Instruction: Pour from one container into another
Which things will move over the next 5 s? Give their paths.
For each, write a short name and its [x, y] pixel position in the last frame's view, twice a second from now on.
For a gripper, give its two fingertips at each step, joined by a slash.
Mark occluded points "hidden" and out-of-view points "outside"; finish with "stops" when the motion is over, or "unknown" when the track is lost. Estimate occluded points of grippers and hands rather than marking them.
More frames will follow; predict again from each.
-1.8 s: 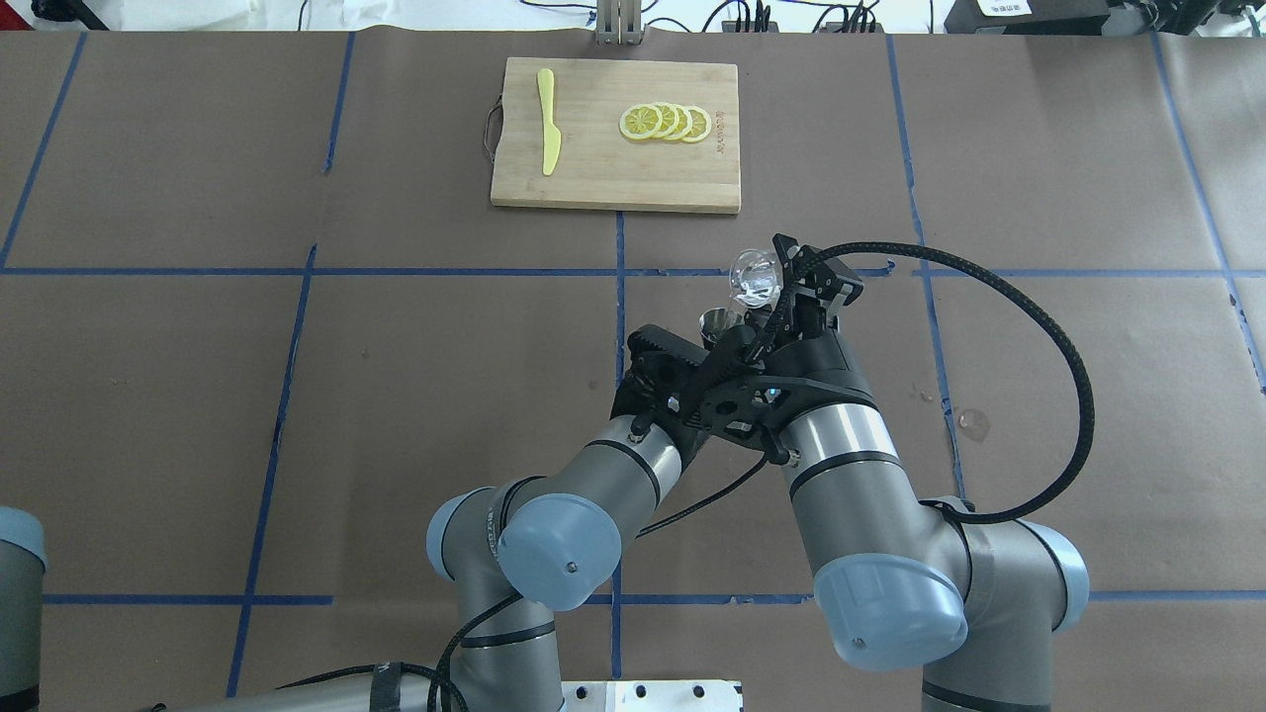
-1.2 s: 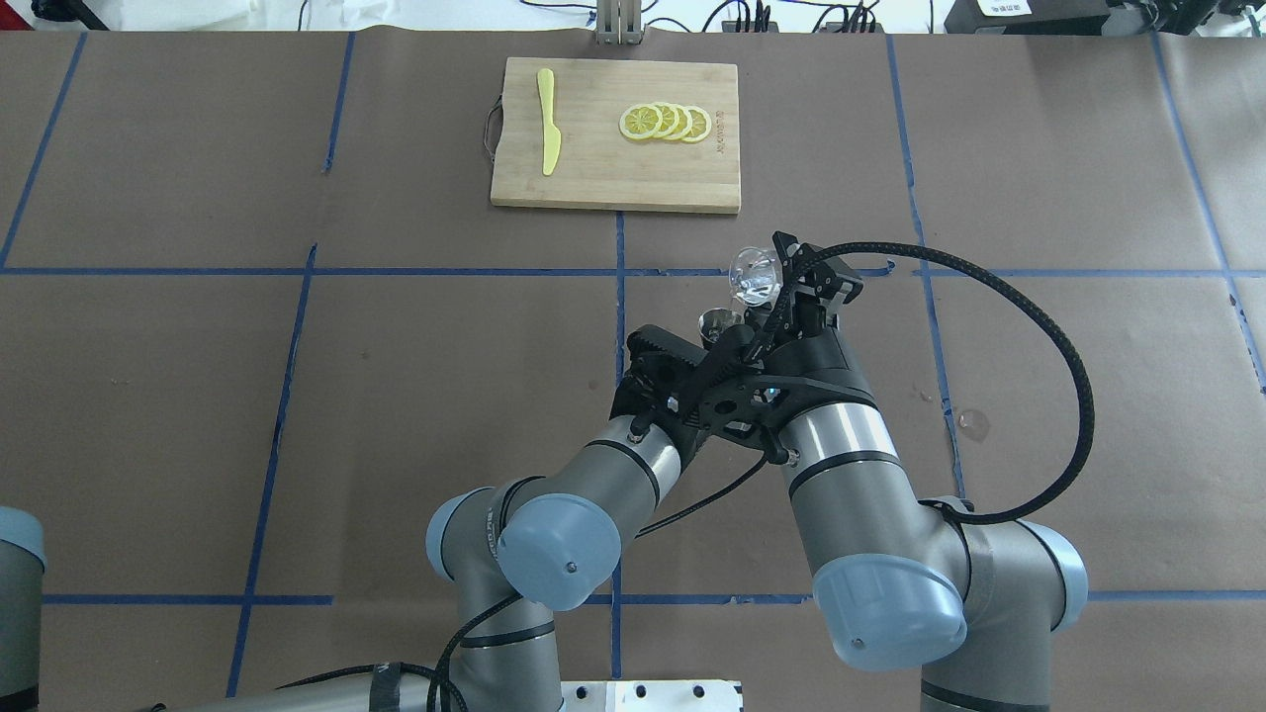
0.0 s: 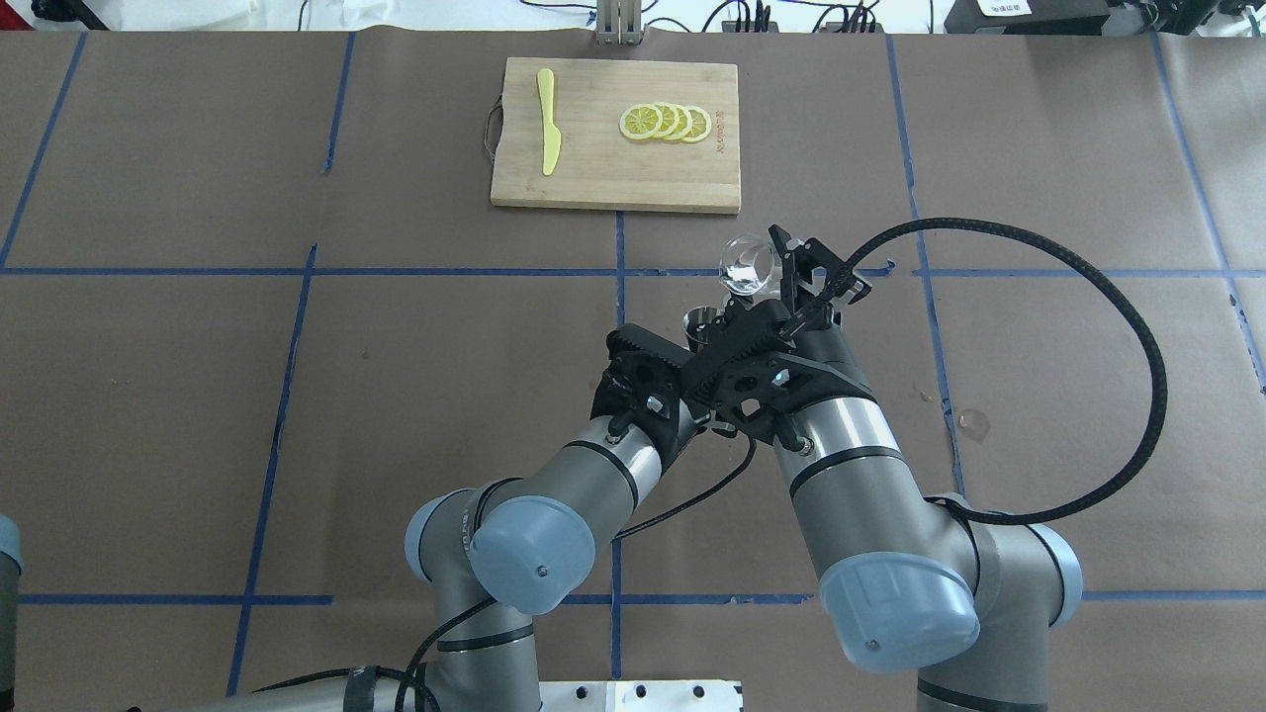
steel jigger: [702, 336] [688, 334] [665, 333] [627, 323] [569, 306] [498, 295] [422, 284] [341, 276] [294, 270] [286, 263] [277, 257]
small clear glass cup: [750, 267] [760, 260] [790, 260] [830, 266] [902, 274] [972, 273] [1012, 273] [1013, 290] [1007, 319] [1004, 354] [1000, 390]
robot's left gripper: [712, 347]/[728, 355] [700, 346]/[716, 354] [674, 345]/[690, 353] [641, 329]/[657, 337] [591, 302]/[608, 308] [522, 289]/[538, 293] [446, 279]/[462, 281] [360, 268]/[376, 269] [311, 255]/[328, 256] [304, 247]/[320, 248] [300, 243]/[316, 244]
robot's right gripper: [734, 263]/[774, 228] [731, 253]/[780, 225] [744, 244]/[798, 223] [793, 258]/[846, 244] [863, 264]/[914, 256] [946, 264]/[996, 260] [978, 255]/[1027, 258] [986, 273]/[1032, 279] [961, 323]/[1004, 328] [970, 373]/[1012, 378] [969, 380]/[1011, 386]

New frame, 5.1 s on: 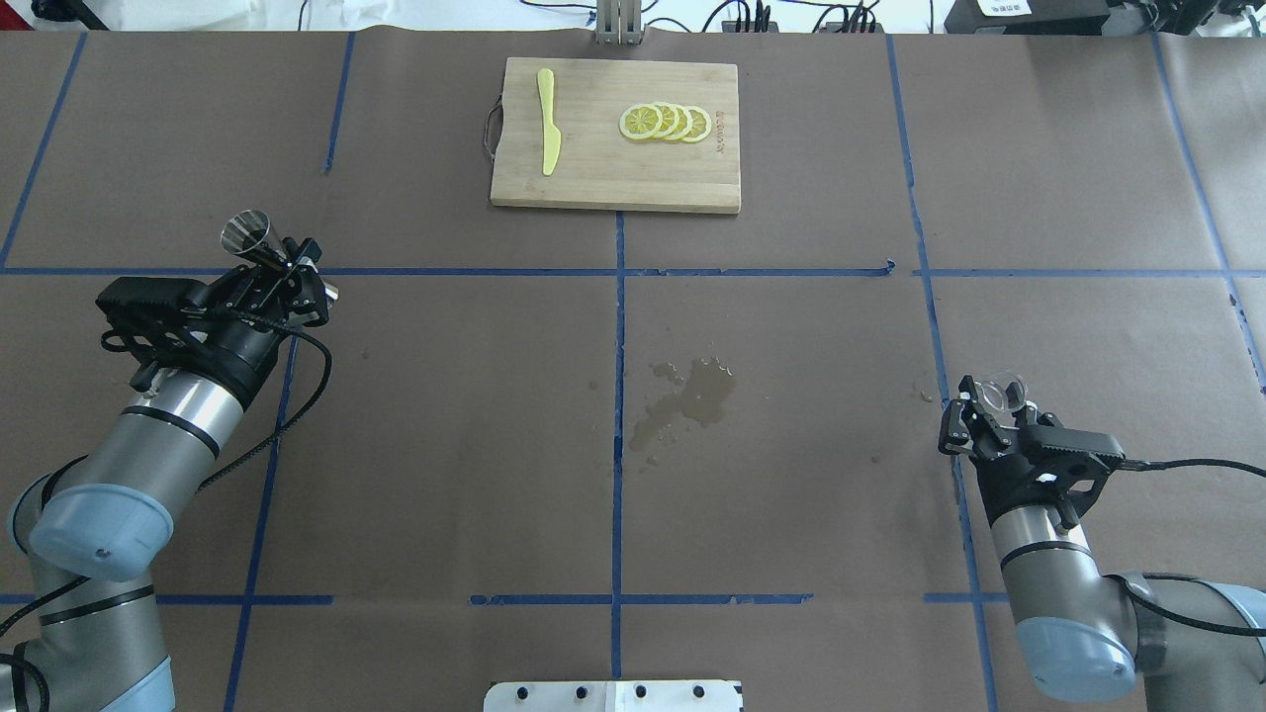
steel jigger: [275, 255] [275, 254] [273, 251] [273, 249] [273, 249] [274, 251] [275, 253] [228, 256] [177, 265] [132, 291] [129, 311]
robot's left gripper: [300, 243]/[316, 243] [299, 241]/[315, 242] [297, 237]/[313, 237] [297, 237]/[313, 237] [297, 237]/[313, 237] [299, 237]/[315, 237] [299, 238]/[315, 239] [281, 246]/[297, 246] [189, 246]/[206, 245] [147, 273]/[164, 271] [150, 292]/[166, 289]
robot's right gripper: [968, 381]/[1009, 387] [967, 386]/[1007, 392] [965, 386]/[1008, 393] [962, 389]/[1020, 397] [941, 392]/[1015, 404] [952, 422]/[1029, 433] [955, 460]/[1038, 470] [989, 483]/[1085, 490] [1108, 424]/[1210, 423] [1156, 408]/[1260, 400] [1209, 400]/outside

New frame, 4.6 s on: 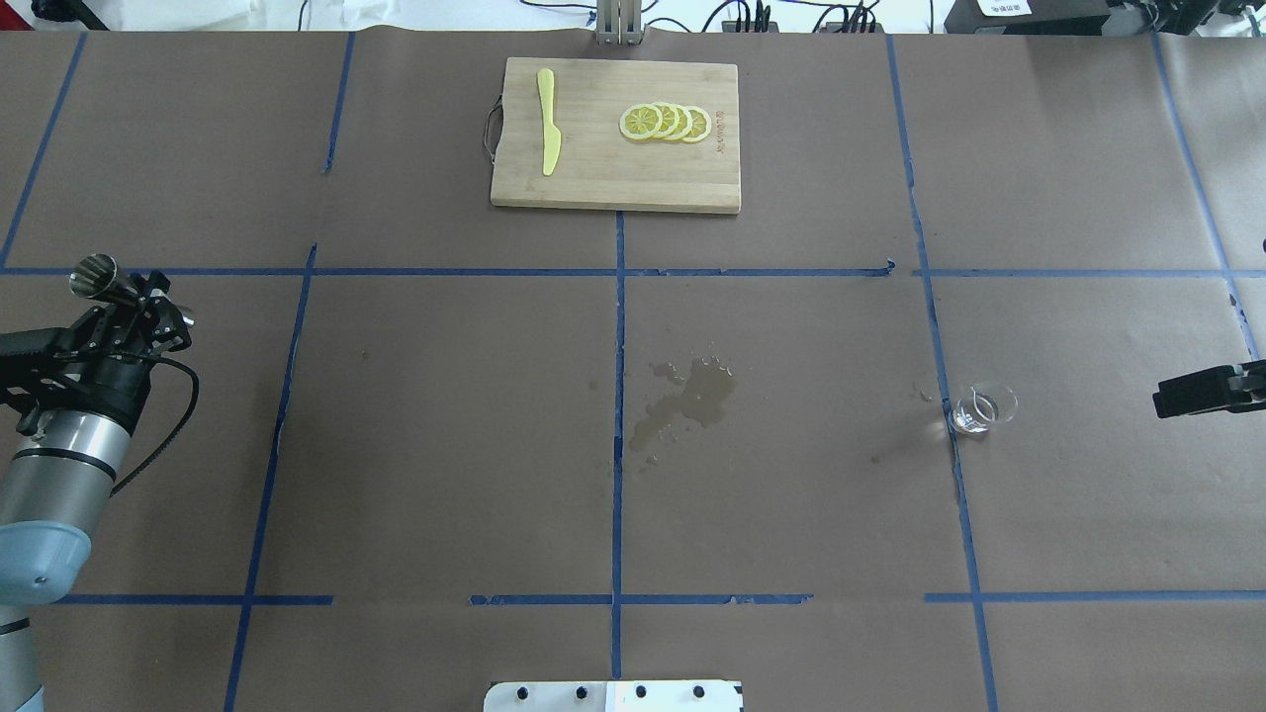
steel jigger: [125, 295] [130, 313] [142, 328] [163, 349] [183, 368] [188, 371] [196, 375] [204, 380] [212, 386] [220, 393] [225, 396]
robot's left gripper: [147, 277]/[163, 275] [150, 293]/[167, 291] [162, 305]/[178, 303] [191, 335]/[208, 334] [201, 345]/[218, 344] [200, 344]/[217, 343] [212, 347]/[229, 346] [218, 353]/[235, 352] [226, 362]/[243, 361] [234, 367]/[251, 367] [235, 371]/[256, 371]
robot's right gripper: [1164, 407]/outside [1216, 398]/outside [1232, 390]/outside [1244, 385]/outside [1250, 382]/outside stops

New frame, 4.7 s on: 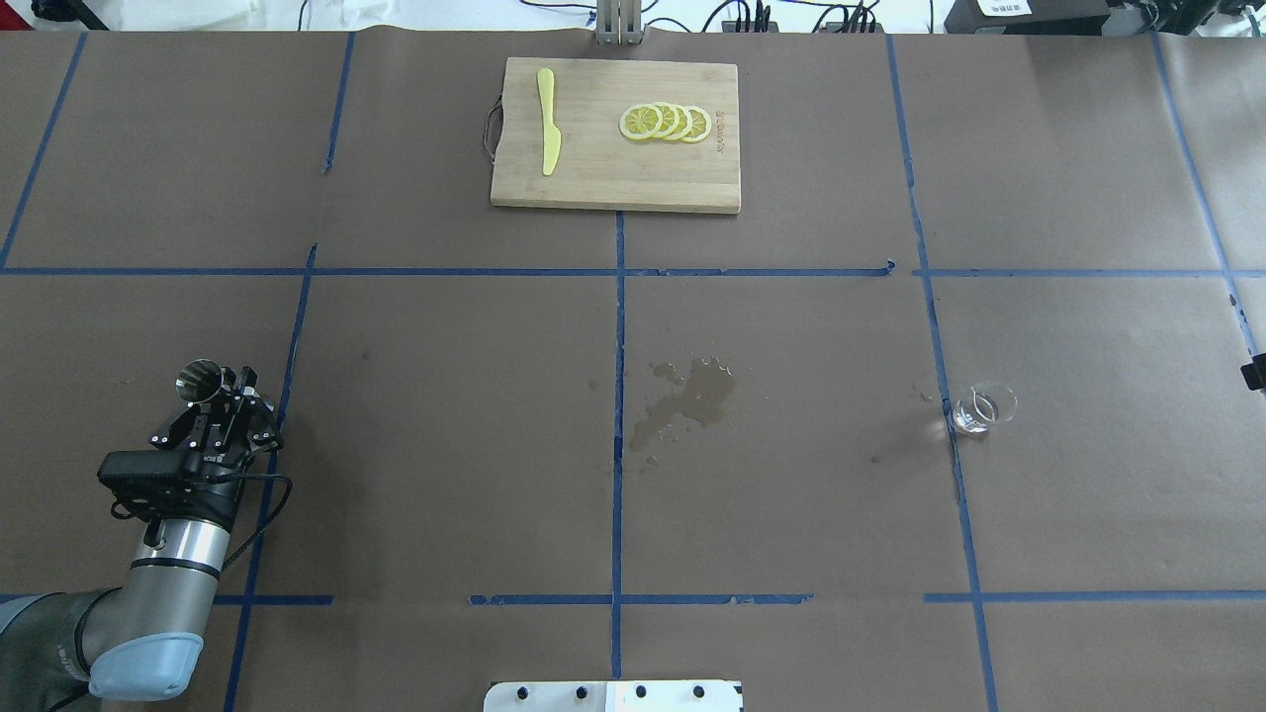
robot's left gripper: [236, 369]/[252, 369] [228, 372]/[262, 372] [213, 379]/[277, 378] [214, 387]/[289, 386] [216, 393]/[290, 393] [206, 397]/[281, 397] [195, 408]/[270, 410] [190, 425]/[264, 428] [172, 442]/[244, 447] [190, 465]/[259, 472] [201, 490]/[266, 498]

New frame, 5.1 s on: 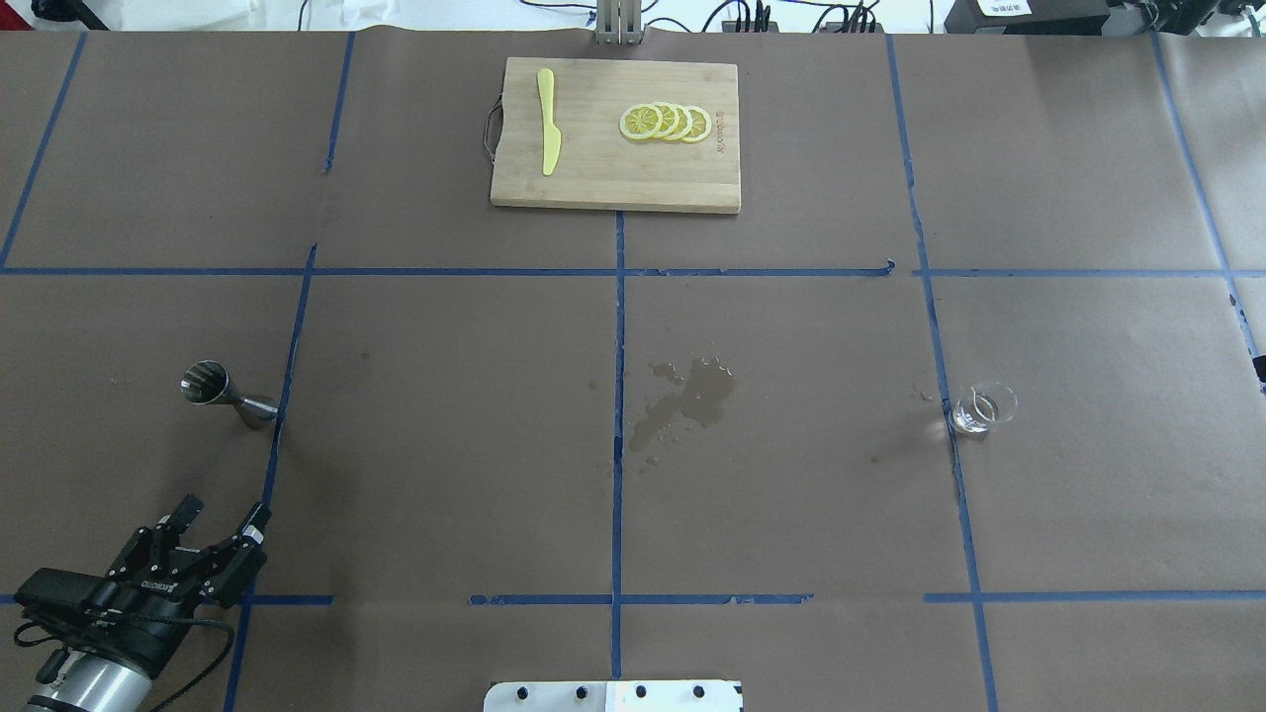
robot's left gripper: [204, 497]/[267, 505] [222, 525]/[277, 532] [230, 511]/[285, 516] [225, 474]/[284, 481] [228, 386]/[290, 395] [235, 279]/[302, 292] [212, 208]/[282, 225] [115, 181]/[183, 204] outside outside outside
robot's right gripper: [1264, 372]/outside outside [1264, 371]/outside outside outside outside outside outside outside outside outside

